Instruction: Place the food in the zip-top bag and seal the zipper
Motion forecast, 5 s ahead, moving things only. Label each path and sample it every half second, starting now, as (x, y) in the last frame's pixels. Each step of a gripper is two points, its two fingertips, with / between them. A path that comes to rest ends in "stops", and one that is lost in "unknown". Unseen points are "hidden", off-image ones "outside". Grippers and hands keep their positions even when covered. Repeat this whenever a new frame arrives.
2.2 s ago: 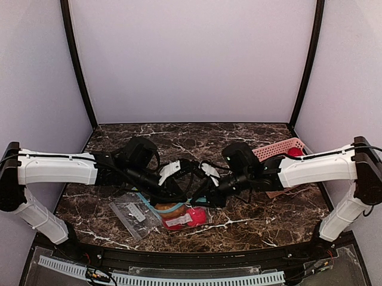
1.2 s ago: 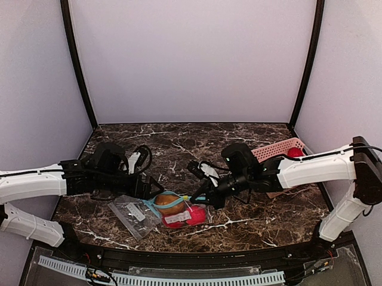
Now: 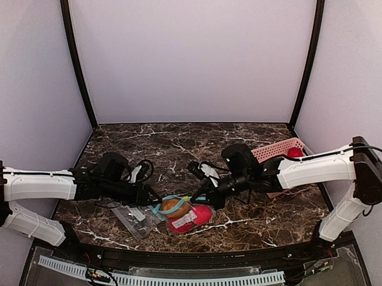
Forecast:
clear zip-top bag with blue zipper: (183, 213) (186, 204) (187, 202) (187, 203) (187, 203) (187, 204) (187, 204) (185, 206) (184, 206) (184, 206) (187, 203)
brown potato: (175, 208) (174, 199) (176, 194) (177, 195) (177, 195) (178, 195) (178, 195) (177, 196) (176, 197) (176, 197) (180, 195)
bright red fruit: (201, 214) (201, 208) (200, 210) (200, 212) (200, 213) (200, 213) (200, 214) (195, 216) (193, 217) (194, 216) (198, 211)
dark red fruit: (180, 223) (178, 213) (179, 209) (179, 210) (180, 210) (180, 210) (180, 210) (179, 209) (179, 209) (178, 209) hidden
left gripper: (158, 203)/(162, 200) (162, 203)/(164, 200) (159, 200)/(162, 196) (160, 191)/(164, 187) (162, 188)/(167, 183) stops
right gripper: (190, 199)/(192, 202) (193, 196)/(195, 199) (194, 195)/(195, 198) (193, 196)/(195, 199) (194, 196)/(195, 200) (194, 196)/(196, 201) (194, 197)/(196, 203) (179, 185)/(189, 193) (171, 183)/(181, 191) (168, 186)/(175, 194) (168, 192)/(176, 202)

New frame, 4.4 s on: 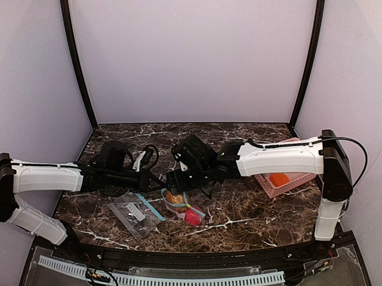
clear zip-top bag with blue zipper: (183, 207) (187, 203) (187, 203) (186, 203) (184, 204) (185, 201) (186, 198) stops
brown potato: (175, 198) (180, 195) (180, 194) (178, 195) (176, 197) (179, 196) (183, 194) stops
bright red fruit: (193, 216) (198, 211) (198, 210) (198, 210) (195, 211) (197, 208) (200, 203) (201, 200) stops
dark red fruit: (178, 209) hidden hidden hidden hidden hidden hidden (177, 193) stops
right gripper: (168, 185)/(175, 193) (168, 192)/(176, 202) (168, 192)/(176, 202) (168, 189)/(174, 198) (164, 186)/(171, 196) (168, 187)/(174, 195) (172, 188)/(179, 194) (176, 189)/(183, 193) (176, 186)/(185, 192) (181, 187)/(190, 194) (192, 193)/(197, 198)

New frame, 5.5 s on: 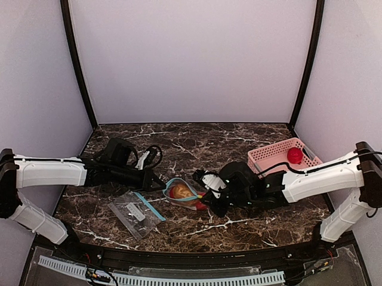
clear zip-top bag with blue zipper: (187, 195) (188, 198) (189, 201) (190, 203) (191, 205) (192, 206) (193, 207) (193, 208) (194, 208) (196, 208) (198, 208)
brown potato: (183, 193) (185, 195) (186, 197) (188, 199) (189, 201) (189, 203) (191, 205) (193, 207) stops
bright red fruit: (202, 201) (204, 206) (205, 208) (206, 210) (206, 211) (206, 211) (206, 212) (206, 212) (208, 211) (210, 211) (212, 211)
dark red fruit: (177, 192) (179, 198) (181, 203) (182, 207) (182, 209) (183, 209) (183, 210) (184, 210) (184, 210) (184, 210) hidden
left gripper: (165, 188)/(166, 186) (161, 178)/(165, 174) (174, 186)/(178, 181) (193, 197)/(196, 193) (202, 203)/(204, 199) (204, 204)/(207, 200) (205, 205)/(208, 201) (206, 205)/(209, 202) (207, 205)/(209, 202) (206, 205)/(208, 202) (203, 205)/(205, 203)
right gripper: (202, 198)/(204, 202) (203, 199)/(205, 202) (204, 200)/(206, 203) (205, 201)/(207, 204) (207, 201)/(208, 204) (209, 203)/(210, 206) (210, 204)/(211, 207) stops

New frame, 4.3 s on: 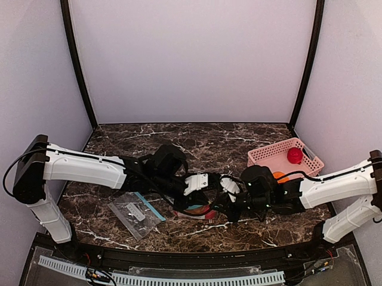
clear zip-top bag with blue zipper: (195, 208) (197, 208) (199, 208) (195, 210) (192, 211) (189, 211) (189, 211) (191, 211) (192, 214) stops
brown potato: (196, 207) (195, 208) (193, 208) (188, 208) (182, 209) stops
bright red fruit: (208, 211) (211, 211) (214, 212) (210, 213) (207, 214) (203, 216) (202, 216) (204, 216) (206, 217) stops
dark red fruit: (184, 210) hidden hidden hidden hidden hidden hidden hidden hidden (185, 222) (184, 222)
left gripper: (207, 204)/(209, 202) (204, 205)/(206, 203) (201, 205)/(203, 203) (197, 207)/(199, 205) (193, 209)/(195, 207) (191, 211)/(193, 209) (191, 211)/(193, 209) (190, 208)/(193, 206) (183, 207)/(191, 203) (175, 206)/(186, 200) (167, 204)/(178, 199)
right gripper: (212, 206)/(213, 209) (212, 205)/(214, 208) (213, 204)/(214, 207) (210, 203)/(212, 207) (207, 203)/(209, 207) (203, 203)/(206, 209) (201, 207)/(203, 211) stops

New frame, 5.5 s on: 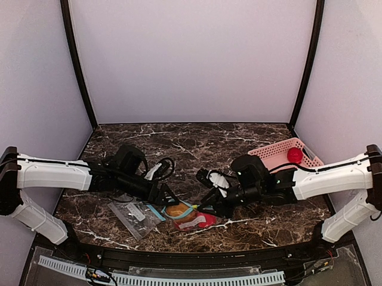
brown potato: (180, 212) (180, 212) (179, 211) (179, 210) (180, 209) (182, 210) (183, 209) stops

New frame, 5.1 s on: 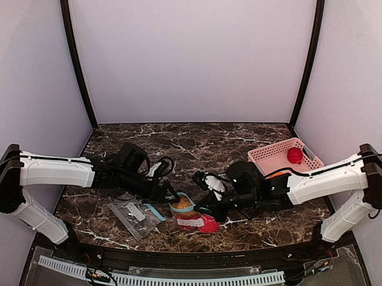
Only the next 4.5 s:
bright red fruit: (209, 223) (207, 226) (205, 229) (204, 223) (202, 223) (201, 226) (201, 229) (202, 229) (204, 228) (205, 226)
dark red fruit: (187, 222) (186, 222) (186, 222) (183, 219) (179, 220) (180, 221) (181, 222) stops
left gripper: (172, 203)/(180, 200) (176, 201)/(183, 197) (178, 197)/(181, 194) (174, 196)/(176, 193) (171, 199)/(173, 196) (172, 200)/(173, 197) stops
right gripper: (193, 207)/(195, 210) (193, 207)/(195, 210) (194, 207)/(196, 210) (195, 204)/(197, 207) (194, 206)/(195, 209) (184, 200)/(192, 207) (176, 199)/(187, 211) (177, 202)/(186, 213) stops

